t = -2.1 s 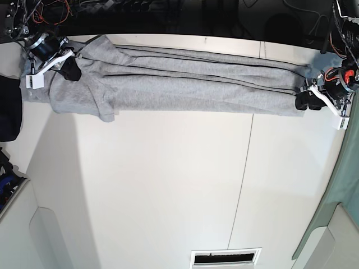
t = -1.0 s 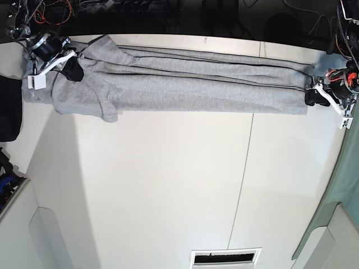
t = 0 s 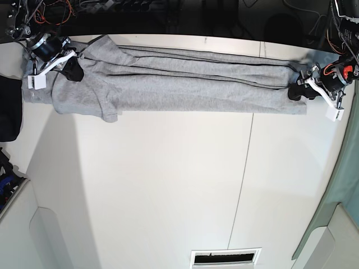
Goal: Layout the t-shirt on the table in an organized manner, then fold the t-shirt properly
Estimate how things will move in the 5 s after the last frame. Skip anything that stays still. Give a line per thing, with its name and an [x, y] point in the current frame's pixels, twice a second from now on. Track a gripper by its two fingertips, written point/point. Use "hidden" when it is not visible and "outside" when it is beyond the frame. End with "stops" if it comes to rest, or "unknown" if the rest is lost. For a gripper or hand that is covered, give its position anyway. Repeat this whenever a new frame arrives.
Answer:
grey t-shirt: [156, 81] [145, 82] [133, 83] [124, 84] [124, 83] [124, 82] [124, 82] [126, 83] [116, 93] [99, 110] [132, 100]
robot's left gripper: [298, 98]/[285, 96] [294, 104]/[292, 104] [271, 124]/[268, 123] [185, 103]/[182, 101] [165, 102]/[150, 94] [163, 101]/[147, 92] [179, 102]/[163, 94] [197, 104]/[181, 97] [194, 109]/[178, 101] [196, 97]/[180, 89] [197, 86]/[181, 78]
robot's right gripper: [81, 82]/[81, 82] [81, 82]/[81, 82] [81, 84]/[81, 84] [81, 88]/[81, 88] [86, 92]/[76, 90] [31, 108]/[19, 106] [34, 87]/[22, 81] [60, 89]/[49, 85] [36, 108]/[34, 107] [27, 144]/[25, 144] [124, 120]/[122, 121]

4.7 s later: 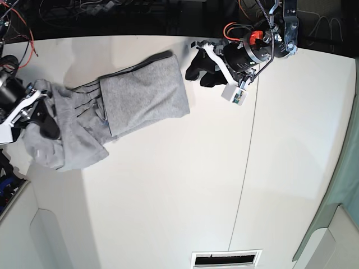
grey t-shirt: [104, 112] [142, 96] [142, 93] [137, 96] [137, 96] [139, 101] [143, 103] [144, 102] stops
robot's left gripper: [197, 88]/[181, 80] [198, 85]/[182, 77] [212, 88]/[202, 84] [123, 80]/[121, 78] [126, 79]/[124, 77] [170, 89]/[169, 88] [170, 121]/[168, 120] [164, 128]/[162, 127] [144, 79]/[142, 78] [150, 78]/[148, 77] [165, 75]/[164, 74]
robot's right gripper: [53, 143]/[51, 143] [158, 101]/[143, 111] [158, 126]/[139, 139] [98, 201]/[98, 201] [133, 157]/[133, 157] [110, 137]/[110, 137] [124, 110]/[124, 110] [108, 173]/[108, 173] [152, 126]/[152, 126] [146, 134]/[146, 134] [88, 164]/[88, 164]

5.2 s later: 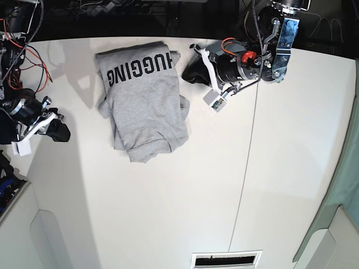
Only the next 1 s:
robot's left gripper: [183, 76]/[181, 75] [192, 48]/[190, 46] outside
robot's right gripper: [67, 146]/[67, 146] [37, 102]/[37, 102] [77, 5]/[77, 5]

